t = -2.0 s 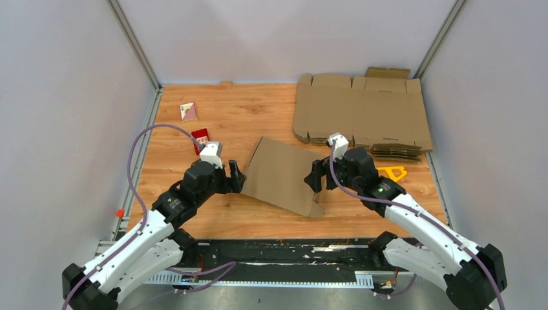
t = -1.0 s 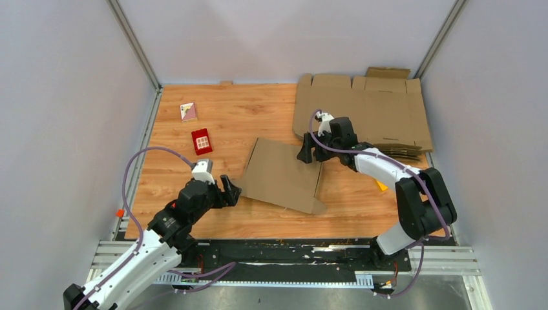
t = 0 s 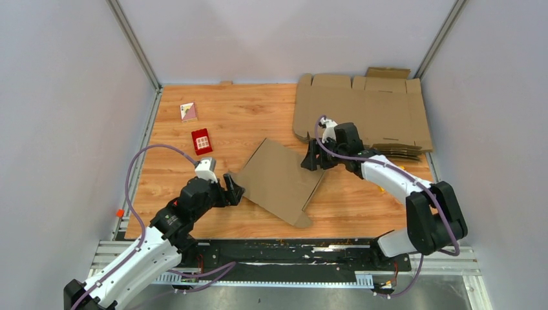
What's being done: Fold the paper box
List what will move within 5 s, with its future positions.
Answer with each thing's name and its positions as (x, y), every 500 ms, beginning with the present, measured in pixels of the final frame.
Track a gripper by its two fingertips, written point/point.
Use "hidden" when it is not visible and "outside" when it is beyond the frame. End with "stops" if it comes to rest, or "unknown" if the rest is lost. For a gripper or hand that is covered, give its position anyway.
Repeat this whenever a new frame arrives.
brown cardboard box: (280, 181) (281, 181) (279, 178) (278, 175) (279, 164) stops
robot's right gripper: (302, 164)/(314, 162) (301, 161)/(311, 159) (304, 158)/(309, 158) (308, 155)/(311, 156) (314, 153)/(315, 154) (315, 153)/(324, 153) (313, 154)/(324, 153) (308, 159)/(316, 160) (312, 155)/(316, 157) (315, 154)/(318, 155) (316, 153)/(319, 155)

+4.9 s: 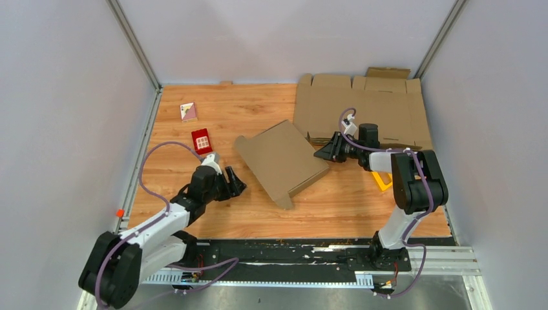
brown cardboard box: (282, 162) (282, 162) (279, 163) (270, 167) (268, 168) (268, 168) (268, 168) (268, 168) (268, 168) (272, 167) (279, 161)
robot's left gripper: (231, 189)/(245, 185) (247, 184)/(258, 180) (237, 178)/(248, 174) (222, 193)/(237, 185) (206, 188)/(223, 179) (209, 182)/(228, 178) (217, 178)/(235, 180) (220, 176)/(238, 180) (221, 177)/(239, 181) (222, 178)/(239, 181) (224, 185)/(240, 182)
robot's right gripper: (316, 153)/(319, 155) (317, 152)/(319, 154) (311, 156)/(313, 156) (303, 167)/(309, 169) (312, 148)/(330, 150) (308, 154)/(328, 156) (297, 160)/(315, 159) (296, 161)/(313, 160) (300, 162)/(308, 162) (303, 162)/(306, 163) (312, 159)/(314, 159)

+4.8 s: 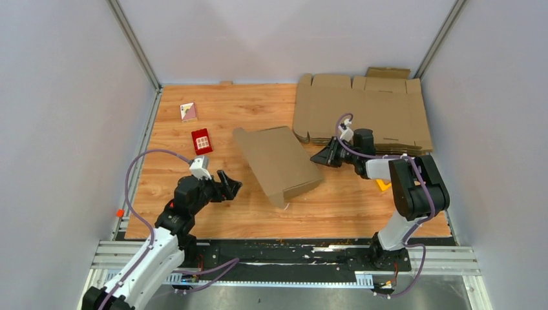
brown cardboard box: (278, 164) (281, 155) (285, 150) (270, 159) (266, 161) (265, 162) (266, 161) (265, 162) (271, 165) (284, 174) (294, 180)
robot's left gripper: (223, 184)/(240, 183) (248, 183)/(262, 182) (267, 165)/(280, 166) (262, 180)/(274, 183) (251, 186)/(265, 189) (229, 169)/(244, 168) (229, 167)/(245, 167) (229, 168)/(244, 167) (227, 165)/(243, 163) (235, 131)/(252, 135) (252, 118)/(267, 128)
robot's right gripper: (311, 158)/(312, 159) (311, 166)/(312, 167) (297, 167)/(300, 167) (288, 173)/(292, 171) (292, 174)/(299, 171) (292, 156)/(312, 145) (268, 165)/(290, 150) (265, 177)/(286, 161) (275, 180)/(289, 168) (300, 196)/(313, 184) (300, 198)/(319, 182)

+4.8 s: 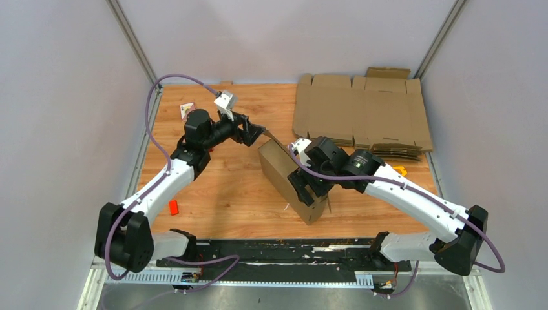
robot's left gripper: (249, 118)/(264, 127) (257, 121)/(269, 132) (261, 125)/(269, 133) (268, 132)/(272, 136) (266, 132)/(271, 136) (264, 128)/(274, 138) (272, 133)/(276, 137) (275, 138)/(275, 138) (273, 138)/(273, 138) (272, 138)/(272, 138) (269, 140)/(269, 140)
robot's right gripper: (301, 199)/(318, 183) (299, 196)/(318, 179) (301, 184)/(319, 171) (303, 182)/(318, 171) (297, 188)/(318, 172) (294, 195)/(313, 179) (298, 195)/(312, 183) (297, 194)/(311, 183) (297, 194)/(310, 182) (297, 193)/(311, 181) (301, 190)/(318, 177)

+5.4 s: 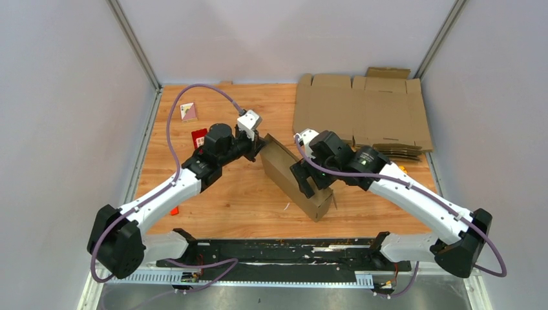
robot's right gripper: (302, 189)/(322, 173) (322, 189)/(343, 179) (332, 189)/(341, 187) (330, 185)/(334, 186) (329, 183)/(333, 184) (326, 183)/(334, 187) (326, 188)/(332, 190) (329, 190)/(331, 191) (329, 190)/(331, 191) (328, 187)/(342, 191) (339, 182)/(341, 183)

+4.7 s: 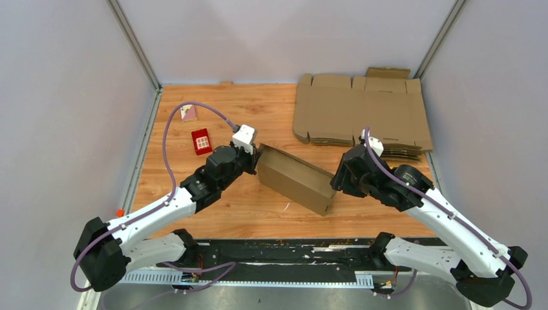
robot's right gripper: (333, 182)/(344, 185) (340, 183)/(341, 183) (337, 184)/(338, 185) (337, 184)/(338, 184) (337, 183)/(338, 183) (337, 183)/(338, 183) (336, 183)/(337, 183) (335, 185)/(336, 185) (326, 190)/(345, 190) (325, 182)/(353, 174) (330, 169)/(335, 168)

